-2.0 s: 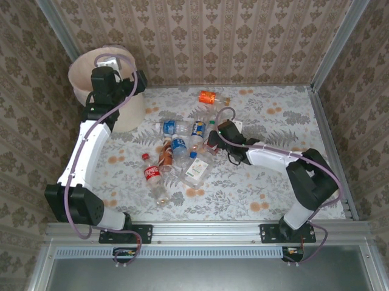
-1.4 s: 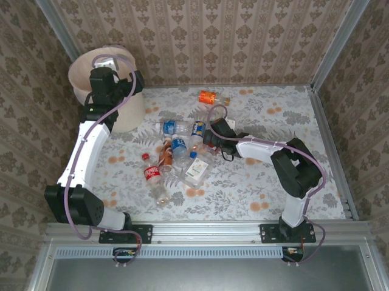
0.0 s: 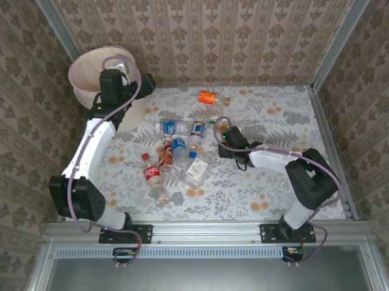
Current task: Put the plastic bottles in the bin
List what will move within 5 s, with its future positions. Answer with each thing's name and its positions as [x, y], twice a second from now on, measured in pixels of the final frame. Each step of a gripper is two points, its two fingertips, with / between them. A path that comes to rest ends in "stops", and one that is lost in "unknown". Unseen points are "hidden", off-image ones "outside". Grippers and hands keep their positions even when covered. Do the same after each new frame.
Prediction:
gold and red label tea bottle: [224, 132] [223, 127] [223, 121] [218, 119] [216, 119] [210, 119] [196, 116] [170, 101] [137, 82] [105, 62] [115, 69]
robot's left gripper: [130, 86]/[150, 79] [180, 91]/[196, 90] [202, 115]/[218, 115] [212, 116]/[225, 115] [216, 118]/[225, 116] [209, 117]/[219, 116] [192, 109]/[203, 108] [166, 88]/[180, 88] [120, 59]/[136, 59] [90, 51]/[106, 48] [105, 62]/[119, 57]
robot's right gripper: [223, 148]/[236, 147] [223, 141]/[236, 139] [217, 136]/[229, 134] [213, 135]/[224, 132] [211, 135]/[222, 132] [211, 137]/[229, 130] [219, 136]/[239, 132] [222, 134]/[242, 130] [223, 135]/[243, 132] stops

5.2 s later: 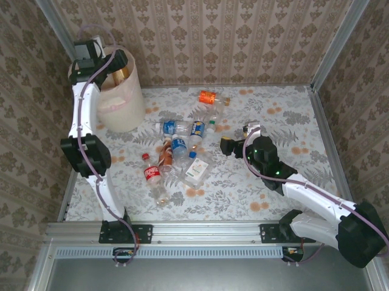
gold and red label tea bottle: [119, 72] hidden hidden [114, 88] stops
blue label water bottle: [174, 127] [174, 127] [174, 127] [174, 127] [174, 127] [174, 127] [176, 124] [177, 117] [172, 106] [166, 92] [160, 78]
robot's left gripper: [107, 63]/[123, 57] [108, 64]/[127, 57] [124, 64]/[148, 60] [156, 90]/[178, 85] [163, 120]/[181, 109] [160, 133]/[173, 119] [168, 126]/[176, 116] [169, 119]/[178, 111] [163, 95]/[176, 91] [161, 85]/[175, 83] [146, 66]/[163, 67]
robot's right gripper: [224, 137]/[244, 133] [224, 138]/[245, 135] [226, 138]/[247, 138] [227, 139]/[248, 139] [228, 140]/[249, 140] [231, 138]/[252, 139] [233, 139]/[254, 140] [233, 141]/[255, 141] [231, 140]/[253, 139] [226, 139]/[247, 136] [224, 139]/[243, 135]

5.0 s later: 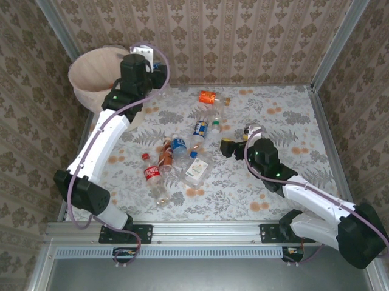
blue label water bottle: [160, 78] [120, 65] [101, 69] hidden hidden hidden hidden hidden hidden hidden hidden
brown label drink bottle: [166, 155] [166, 155] [166, 155] [166, 155] [166, 155] [166, 155] [166, 155] [166, 155] [166, 155] [166, 150] [167, 146]
blue label water bottle: [180, 150] [180, 150] [180, 150] [180, 150] [180, 150] [180, 150] [180, 150] [180, 150] [181, 150] [184, 147] [188, 143]
robot's left gripper: [147, 67]/[163, 67] [103, 51]/[121, 51] [86, 55]/[103, 56] [80, 61]/[105, 60] [102, 61]/[127, 62] [125, 79]/[149, 77] [136, 97]/[159, 93] [151, 138]/[170, 136] [160, 154]/[173, 155] [163, 156]/[176, 157] [164, 150]/[174, 151]

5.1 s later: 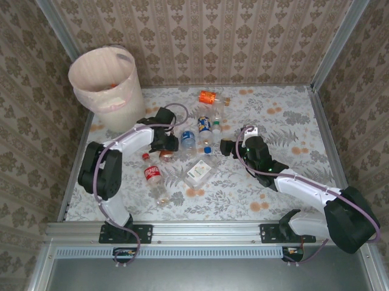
brown label drink bottle: [167, 145] [166, 125] [162, 92] [143, 58] [112, 40] [97, 52] [99, 70] [105, 81] hidden hidden [106, 81]
robot's left gripper: [163, 148]/[174, 148] [162, 131]/[172, 131] [158, 92]/[169, 92] [136, 59]/[149, 59] [105, 41]/[118, 42] [88, 54]/[101, 55] [68, 58]/[91, 58] [73, 67]/[99, 63] [92, 79]/[117, 70] [106, 95]/[130, 84] [128, 134]/[149, 123]

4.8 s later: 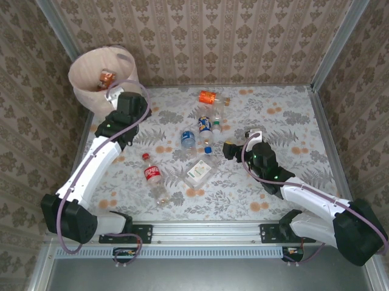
Coca-Cola bottle: [155, 180] [155, 180] [155, 180] [155, 180] [151, 180] [149, 161] [133, 137] [118, 112] [106, 86] [95, 60] [97, 59]
robot's left gripper: [118, 116]/[140, 105] [143, 162]/[163, 152] [144, 179]/[163, 169] [145, 182]/[161, 175] [145, 182]/[156, 177] [144, 157]/[155, 153] [128, 135]/[139, 130] [113, 107]/[125, 101] [98, 67]/[111, 62] [80, 42]/[93, 36] [89, 59]/[101, 55]

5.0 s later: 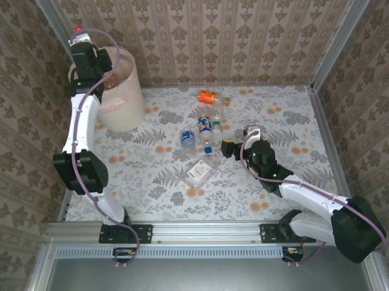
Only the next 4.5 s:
Coca-Cola bottle: [96, 58] [103, 65] [115, 79] stops
robot's left gripper: [89, 58]/[101, 54] [98, 68]/[110, 65] [93, 63]/[115, 58] [104, 66]/[127, 61] [132, 73]/[155, 72] [151, 98]/[173, 95] [168, 120]/[189, 117] [176, 138]/[194, 134] [181, 146]/[195, 142] [183, 144]/[193, 141]
robot's right gripper: [225, 139]/[245, 136] [225, 140]/[245, 136] [225, 140]/[245, 137] [227, 140]/[247, 138] [230, 142]/[251, 145] [213, 150]/[234, 150] [209, 156]/[229, 155] [210, 154]/[231, 153] stops

